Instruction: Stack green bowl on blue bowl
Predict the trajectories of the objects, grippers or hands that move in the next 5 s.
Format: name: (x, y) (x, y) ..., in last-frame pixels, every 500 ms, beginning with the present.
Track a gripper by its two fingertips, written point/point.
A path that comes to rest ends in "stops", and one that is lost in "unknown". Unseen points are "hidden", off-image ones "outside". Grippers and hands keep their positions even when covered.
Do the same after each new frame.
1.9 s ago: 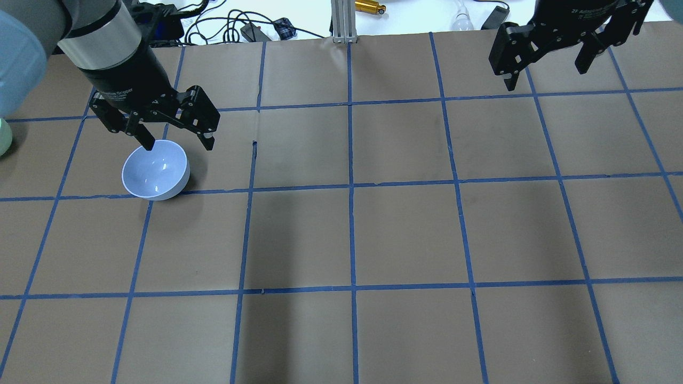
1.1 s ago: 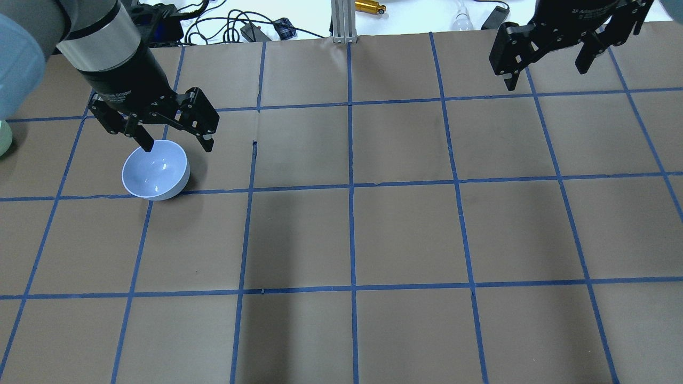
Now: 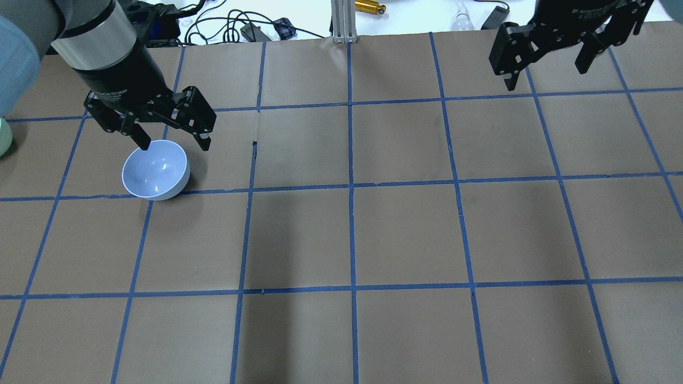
robot's left gripper: (150, 148)/(206, 149) (130, 142)/(185, 147) (68, 137)/(115, 147) (13, 137)/(49, 153) outside outside outside outside outside outside outside

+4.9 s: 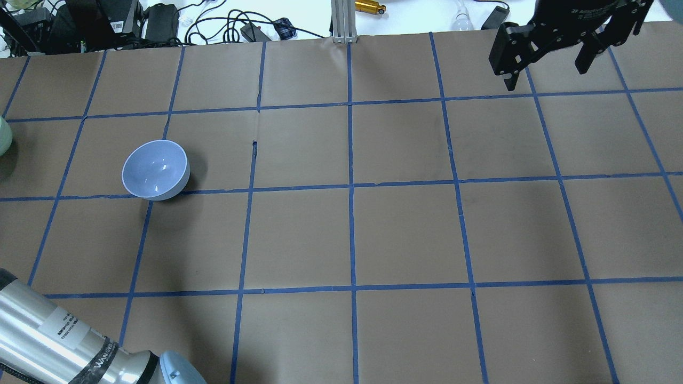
green bowl: (3, 137) (3, 137) (1, 137) (0, 137) (0, 137) hidden hidden (58, 94) (76, 98) (109, 119) (130, 146)
robot's left gripper: outside outside outside outside outside outside outside (38, 125)/(38, 126) (95, 123)/(96, 124) (143, 145)/(144, 146) (156, 167)/(158, 168)

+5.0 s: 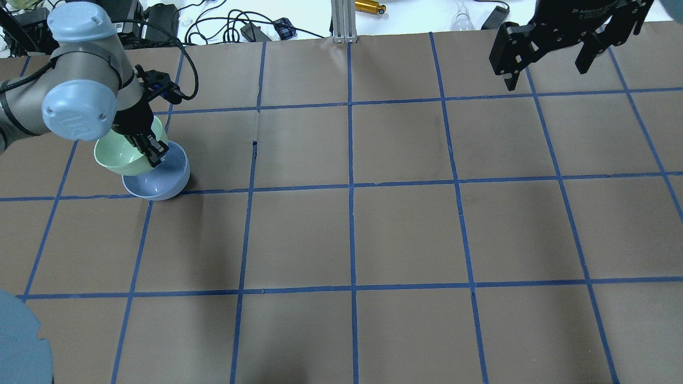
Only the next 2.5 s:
green bowl: (130, 146) (137, 160) (152, 167) stops
robot's left gripper: (156, 167)/(158, 168) (161, 181)/(163, 182) (154, 174)/(168, 184) (132, 141)/(165, 159) (132, 129)/(179, 137) (145, 139)/(201, 143)

